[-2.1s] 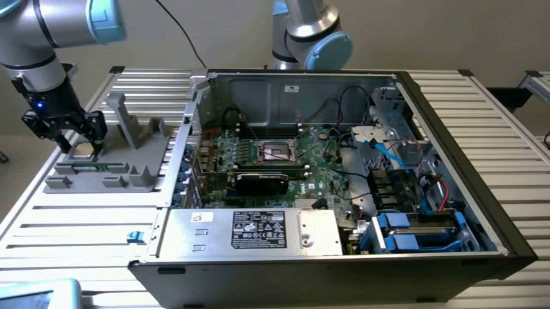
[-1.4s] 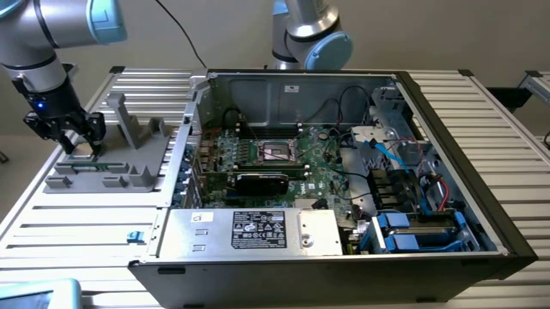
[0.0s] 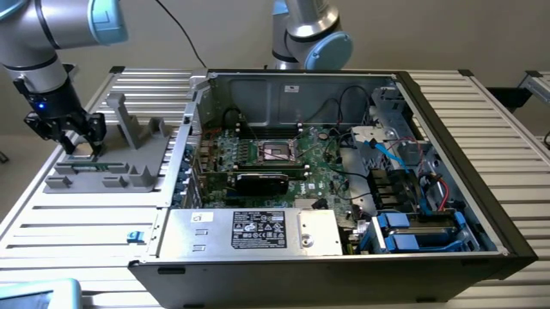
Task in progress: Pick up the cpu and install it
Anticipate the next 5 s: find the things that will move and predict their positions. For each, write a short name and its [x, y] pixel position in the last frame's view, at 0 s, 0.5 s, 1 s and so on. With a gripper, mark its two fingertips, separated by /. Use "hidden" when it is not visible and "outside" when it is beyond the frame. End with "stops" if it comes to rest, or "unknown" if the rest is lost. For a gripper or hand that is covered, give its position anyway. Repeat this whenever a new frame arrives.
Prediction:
square silver CPU: [82, 151] [82, 151] [82, 151] [82, 151] [82, 151] [82, 151] [82, 150] [81, 147] [76, 139] [72, 131] [68, 124]
gripper: [97, 151]/[72, 151] [97, 151]/[72, 151] [97, 151]/[72, 151] [97, 151]/[72, 151] [97, 151]/[72, 151] [97, 151]/[72, 151] [95, 151]/[74, 151] [93, 148]/[71, 147] [89, 140]/[66, 140] [86, 133]/[62, 132] [82, 125]/[57, 124]

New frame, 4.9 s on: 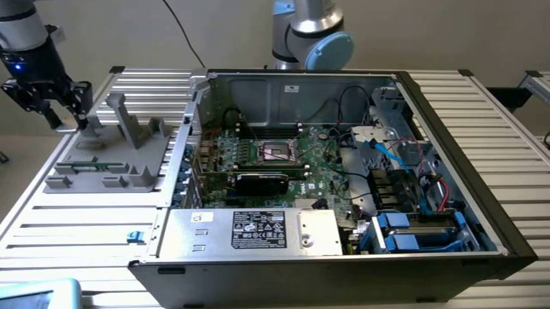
square silver CPU: [69, 125] [64, 117] [62, 108] [61, 100] [65, 93] [69, 86] [72, 78] [78, 72] [84, 69] [89, 68] [93, 68]
gripper: [82, 126]/[58, 126] [79, 118]/[54, 117] [77, 110]/[51, 108] [77, 102]/[50, 100] [80, 96]/[53, 94] [84, 89]/[56, 87] [89, 81]/[60, 78] [95, 75]/[66, 71] [102, 72]/[72, 68] [106, 71]/[77, 68] [111, 71]/[81, 68]

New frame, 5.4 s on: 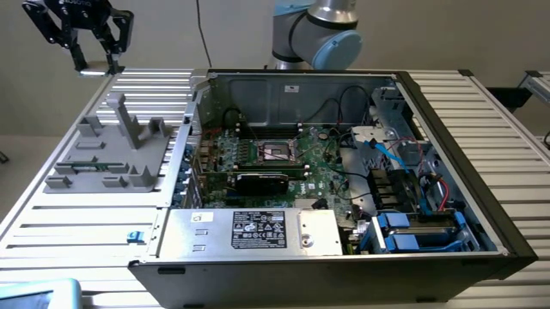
square silver CPU: [95, 68] [99, 67] [106, 67] [121, 67] [135, 67] [149, 68] [163, 68] [177, 68] [191, 68] [204, 68] [218, 69]
gripper: [113, 72]/[84, 68] [114, 72]/[84, 68] [127, 72]/[97, 68] [140, 72]/[112, 68] [153, 72]/[125, 68] [167, 72]/[139, 68] [180, 72]/[152, 68] [193, 72]/[166, 68] [206, 72]/[179, 68] [220, 72]/[193, 68] [233, 72]/[207, 69]

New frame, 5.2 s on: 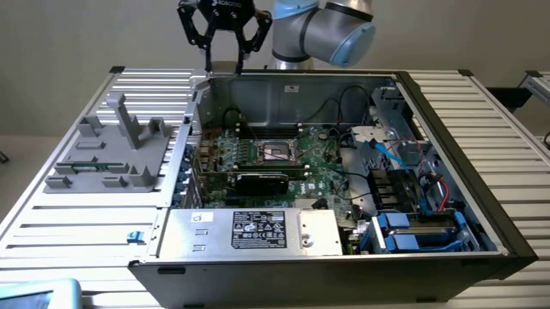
square silver CPU: [223, 69] [232, 70] [241, 72] [249, 74] [255, 77] [260, 81] [265, 85] [269, 89] [273, 92] stops
gripper: [238, 72]/[212, 69] [249, 72]/[223, 70] [256, 74]/[230, 73] [263, 78]/[237, 76] [268, 80]/[243, 79] [273, 84]/[248, 83] [277, 88]/[252, 87] [281, 92]/[257, 91] [285, 96]/[261, 95] [287, 99]/[264, 98] [288, 101]/[264, 100]

